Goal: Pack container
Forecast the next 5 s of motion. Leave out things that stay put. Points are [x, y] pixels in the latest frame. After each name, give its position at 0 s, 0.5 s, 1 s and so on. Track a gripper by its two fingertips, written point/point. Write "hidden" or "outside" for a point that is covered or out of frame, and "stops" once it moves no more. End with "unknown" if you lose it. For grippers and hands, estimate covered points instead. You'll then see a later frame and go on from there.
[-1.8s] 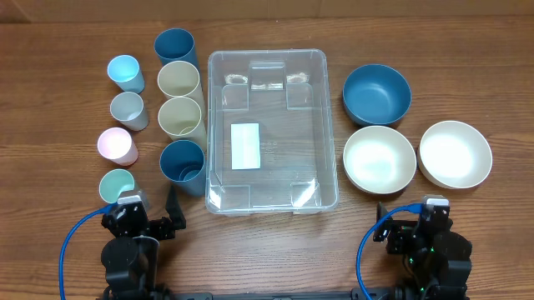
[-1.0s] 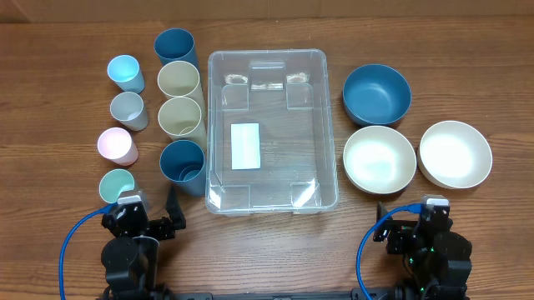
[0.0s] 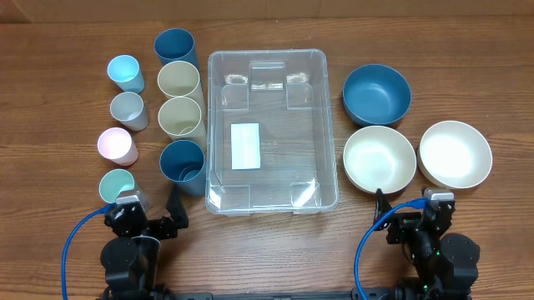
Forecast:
cream bowl: [455, 155] [455, 155] [455, 155] [455, 155] [455, 155] [455, 155] [455, 155] [461, 150] [444, 110] [329, 79] [280, 92]
robot's left gripper: [132, 194]/[174, 186] [118, 182]/[165, 175] [86, 142]/[139, 127] [80, 110]/[131, 91] [47, 128]/[99, 102] stops
robot's right gripper: [376, 190]/[418, 188] [360, 193]/[396, 184] [381, 163]/[422, 166] [394, 120]/[437, 131] [461, 131]/[488, 165] [481, 153]/[496, 184] [481, 161]/[493, 185] [479, 177]/[479, 179] [500, 141]/[500, 141] [348, 88]/[348, 88] [303, 98]/[303, 98]

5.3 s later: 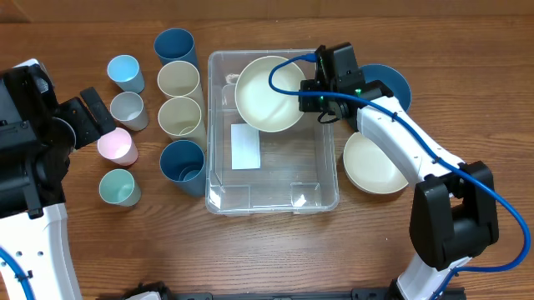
cream bowl: [271, 94] [268, 111] stops
cream bowl: [380, 160] [380, 160] [380, 160] [380, 160] [380, 160] [379, 144] [349, 91] [262, 101] [264, 104] [266, 108] [266, 108]
blue bowl: [376, 95] [376, 95] [376, 95] [376, 95] [376, 92] [376, 81] hidden [376, 81] stops
robot's right gripper: [303, 94]/[305, 94] [292, 89]/[307, 89] [374, 102]/[400, 110] [414, 145]/[434, 161] [405, 174]/[408, 177] [408, 182]/[408, 182] [366, 100]/[366, 100] [294, 109]/[294, 109] [295, 89]/[313, 91] [409, 59]/[427, 70] [398, 88]/[411, 98]

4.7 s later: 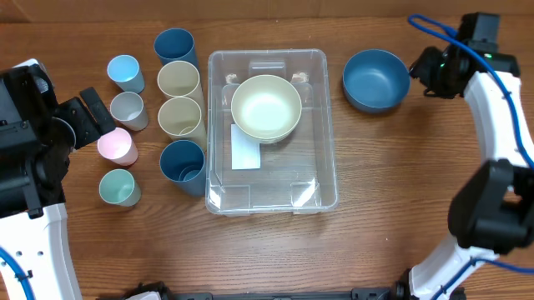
blue bowl: [376, 81] [378, 82] [371, 74] [313, 68] [264, 101] [266, 106] stops
robot's left gripper: [46, 131]/[98, 105] [46, 131]/[98, 105] [46, 131]/[98, 105] [46, 131]/[98, 105] [46, 131]/[98, 105] [46, 131]/[98, 105] [46, 131]/[98, 105] [78, 128]/[124, 103] [72, 88]/[112, 62] [61, 77]/[89, 49] [95, 90]/[111, 67]
robot's right gripper: [410, 70]/[426, 82] [400, 97]/[402, 99] [408, 90]/[408, 90] [332, 77]/[332, 77] [290, 101]/[301, 102] [322, 71]/[345, 75] [428, 75]/[466, 103] [433, 77]/[470, 106] stops

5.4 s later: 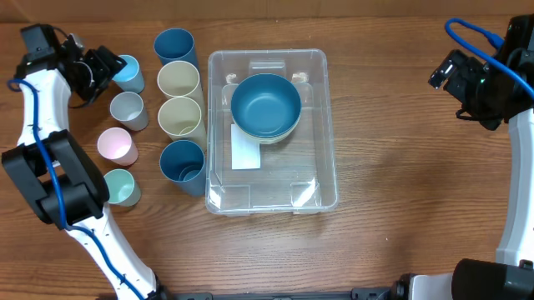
small light blue cup: [126, 73] [126, 73] [126, 74] [126, 76] [125, 75] [121, 71] [110, 47] [140, 23] [227, 40] [269, 96] [303, 143]
robot's left gripper: [109, 83]/[126, 62] [105, 85]/[123, 66] [103, 85]/[118, 72] [110, 92]/[121, 83] [110, 85]/[116, 80] [110, 79]/[110, 78] [84, 47]/[84, 47] [109, 19]/[109, 19] [231, 43]/[231, 43] [272, 105]/[273, 105] [289, 136]/[289, 136]

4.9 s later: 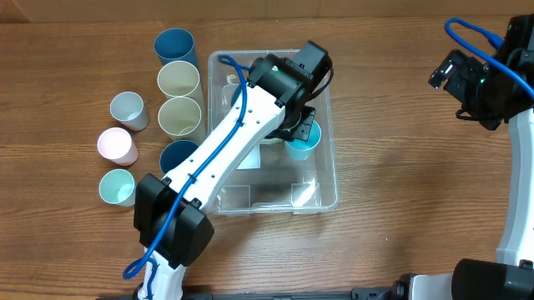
small light blue cup: [303, 140] [303, 152] [300, 156] stops
small grey cup: [129, 111] [129, 111] [129, 111] [129, 111] [129, 111] [129, 111] [129, 111] [128, 106] [139, 93] [188, 80] [284, 117]
robot's left gripper: [287, 132]/[287, 133] [287, 146]/[287, 146] [283, 139]/[289, 140] [217, 101]/[235, 103] [64, 91]/[89, 77] [98, 101]/[115, 91] [113, 110]/[124, 104] [119, 111]/[120, 111] [91, 83]/[92, 83] [178, 87]/[179, 87] [277, 118]/[277, 118]

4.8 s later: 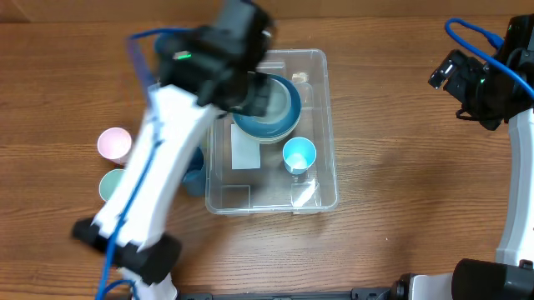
small grey cup: [268, 102] [307, 140] [303, 148] [300, 153] stops
small pink cup: [118, 146] [118, 146] [118, 146] [118, 146] [118, 146] [118, 146] [121, 144] [136, 137] [193, 113] [248, 112] [300, 147]
robot's left gripper: [255, 102]/[255, 102] [291, 133]/[291, 133] [283, 137]/[288, 139] [197, 82]/[221, 83] [65, 132]/[85, 119] [91, 149]/[108, 136] [105, 157]/[120, 147] [111, 151]/[112, 151] [91, 90]/[91, 90] [258, 114]/[258, 114] [284, 139]/[285, 139]

